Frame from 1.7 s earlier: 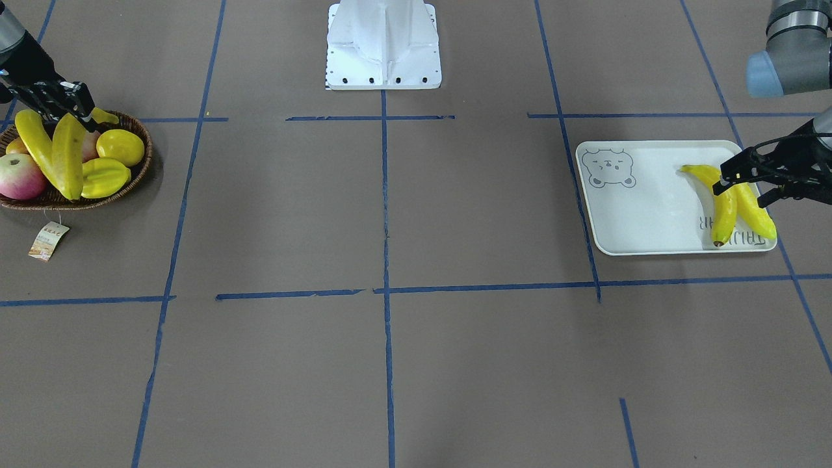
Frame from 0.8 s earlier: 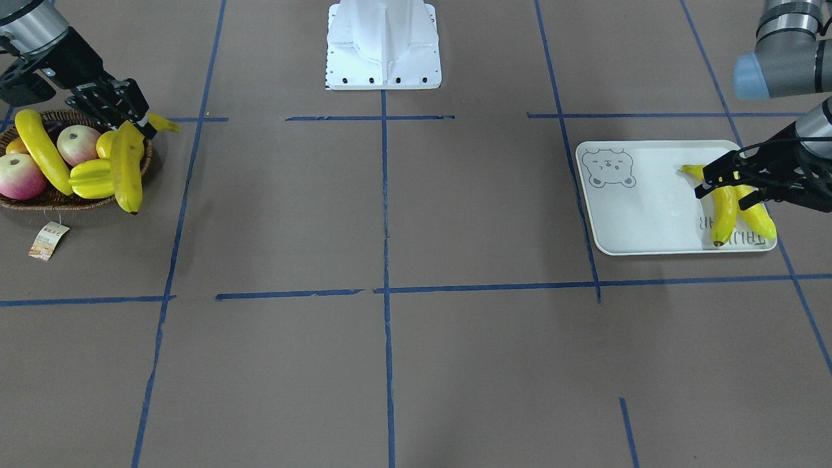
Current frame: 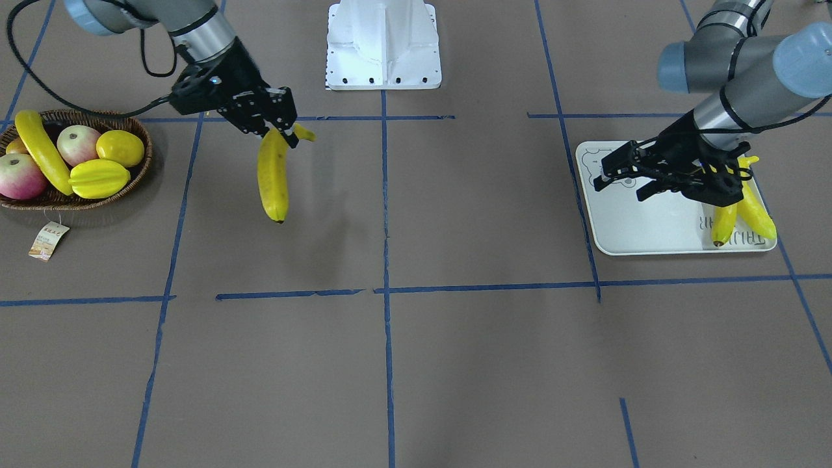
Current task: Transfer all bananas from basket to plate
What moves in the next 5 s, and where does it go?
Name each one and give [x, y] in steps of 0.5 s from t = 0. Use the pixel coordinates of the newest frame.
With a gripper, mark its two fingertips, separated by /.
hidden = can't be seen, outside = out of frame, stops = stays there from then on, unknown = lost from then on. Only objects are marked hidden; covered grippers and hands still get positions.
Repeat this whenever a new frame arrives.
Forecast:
yellow banana: [276, 172] [328, 169] [379, 166] [393, 161] [406, 155] [414, 152] [416, 151] [418, 151] [451, 149] [486, 148] [525, 148]
robot's left gripper: [636, 198]/[597, 189] [532, 178]/[492, 171] [476, 159]/[434, 152] [442, 154]/[400, 146] [428, 153]/[393, 147] [419, 154]/[397, 151] [416, 155]/[401, 153] [418, 154]/[404, 152] [443, 166]/[429, 165] [482, 175]/[467, 176] [524, 151]/[507, 152]
robot's right gripper: [293, 146]/[277, 148] [364, 141]/[347, 143] [399, 144]/[383, 148] [421, 129]/[405, 135] [430, 121]/[414, 127] [432, 118]/[416, 125] [432, 118]/[415, 125] [436, 104]/[400, 121] [388, 132]/[349, 139] [332, 137]/[288, 135] [307, 138]/[261, 133]

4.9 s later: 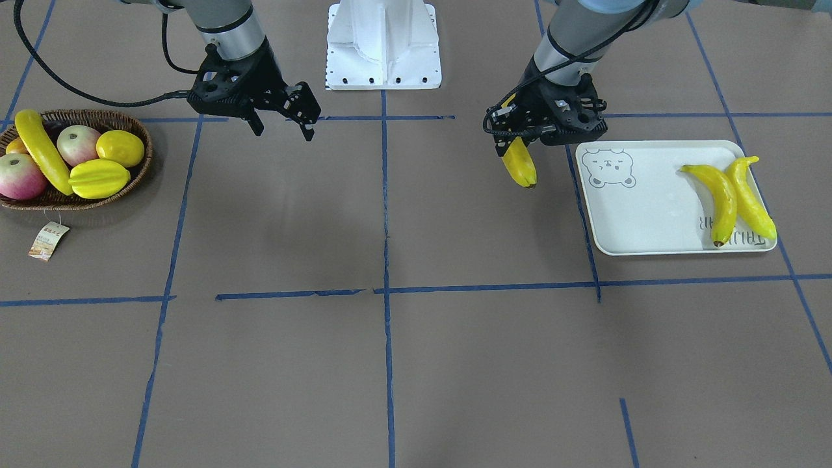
yellow banana: [515, 147] [586, 155] [642, 164] [665, 175] [689, 187] [694, 197] [694, 206] stops
robot's left gripper: [515, 152]/[499, 154] [579, 150]/[561, 153] [656, 162]/[639, 165] [687, 181]/[673, 186] [700, 205]/[689, 210] [704, 214]/[693, 219] [708, 206]/[676, 217] [676, 186]/[645, 189] [659, 181]/[626, 181] stops
robot's right gripper: [309, 137]/[263, 133] [282, 136]/[233, 130] [249, 125]/[198, 121] [247, 124]/[195, 120] [246, 122]/[195, 118] [246, 121]/[195, 117] [242, 121]/[191, 117] [179, 105]/[123, 103] [125, 91]/[68, 91] [87, 111]/[37, 118] [60, 123]/[11, 137]

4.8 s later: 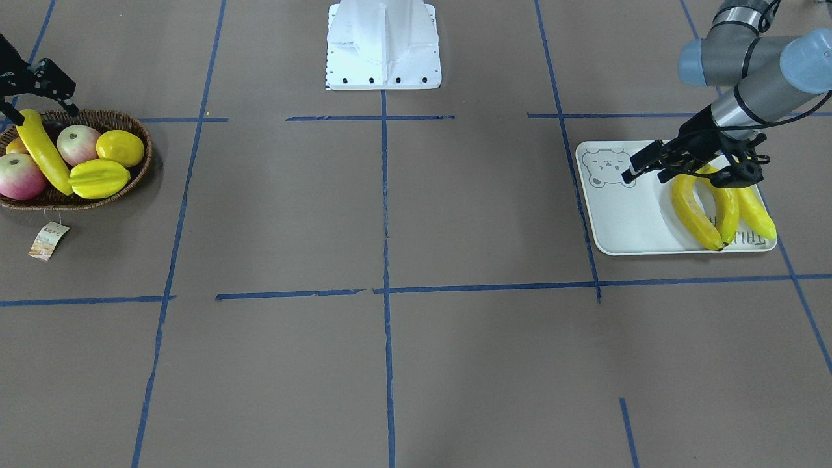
bright yellow banana: [42, 151] [42, 151] [42, 151] [40, 151] [32, 154] [24, 156] [48, 170] [101, 185] [186, 179] [270, 173] [319, 161]
robot's left gripper: [657, 180]/[624, 180] [655, 179]/[622, 178] [654, 179]/[621, 178] [653, 180]/[620, 179] [653, 180]/[620, 179] [649, 183]/[615, 181] [619, 187]/[584, 179] [542, 169]/[506, 156] [473, 161]/[435, 150] [412, 160]/[373, 153] [378, 166]/[337, 161]
robot's right gripper: [70, 118]/[21, 129] [53, 124]/[4, 141] [52, 127]/[10, 143] [57, 129]/[23, 142] [51, 132]/[31, 140] [32, 128]/[11, 136] [52, 147]/[33, 156] [109, 161]/[90, 169] [199, 165]/[183, 172] [283, 153]/[269, 160] [347, 129]/[333, 138]

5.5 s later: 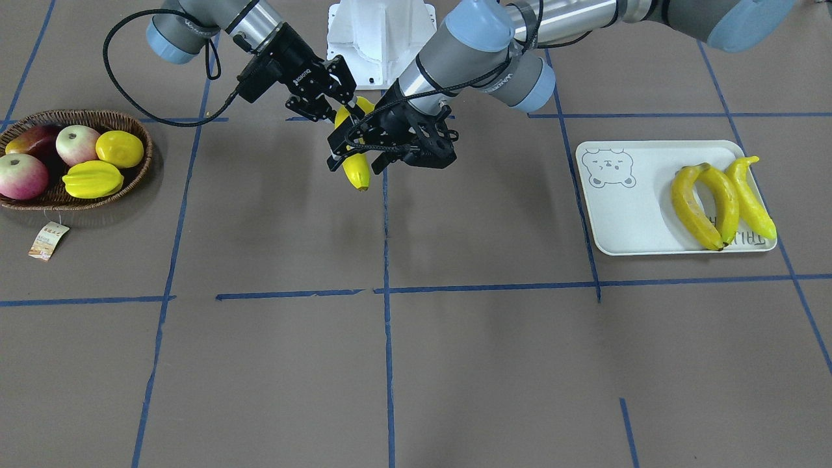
bright yellow banana: [352, 146] [351, 145] [353, 144] [361, 145] [386, 151] [423, 152] [504, 139] [564, 145] [604, 170] [644, 194] [659, 205]
robot's left gripper: [369, 172]/[328, 169] [360, 171]/[329, 169] [353, 171]/[336, 170] [357, 173]/[341, 172] [395, 187]/[379, 187] [445, 164]/[427, 165] [510, 150]/[492, 155] [594, 172]/[579, 181] [643, 198]/[632, 208] [666, 222]/[657, 232] [687, 232]/[679, 241]
robot's right gripper: [365, 118]/[351, 128] [366, 119]/[352, 128] [365, 119]/[351, 129] [368, 108]/[336, 131] [338, 125]/[303, 143] [285, 145]/[245, 151] [227, 136]/[177, 136] [154, 125]/[98, 126] [132, 124]/[74, 126] stops

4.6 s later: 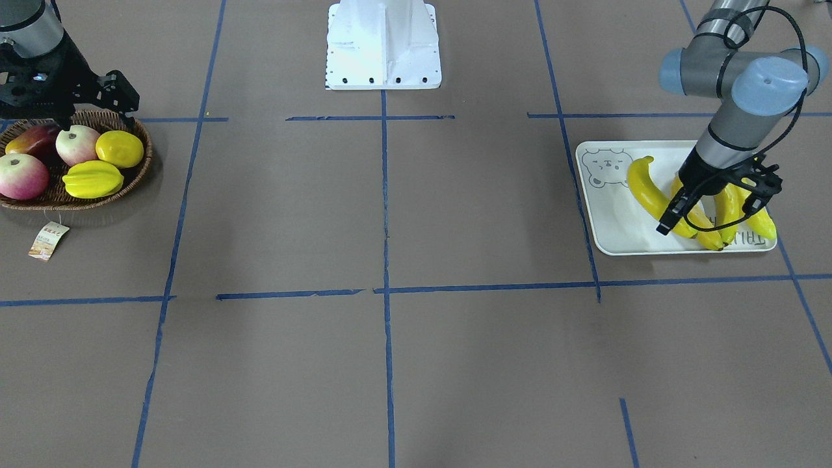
bright yellow banana: [655, 202] [660, 207] [666, 212] stops
robot's left gripper: [675, 225]/[667, 235] [688, 232]/[679, 242] [719, 217]/[700, 237] [771, 213]/[739, 220] outside/[785, 198] outside outside outside outside outside outside
robot's right gripper: [131, 124]/[74, 126] [132, 123]/[75, 125] [131, 122]/[73, 124] [106, 127]/[46, 129] [29, 130]/outside outside outside outside outside outside outside

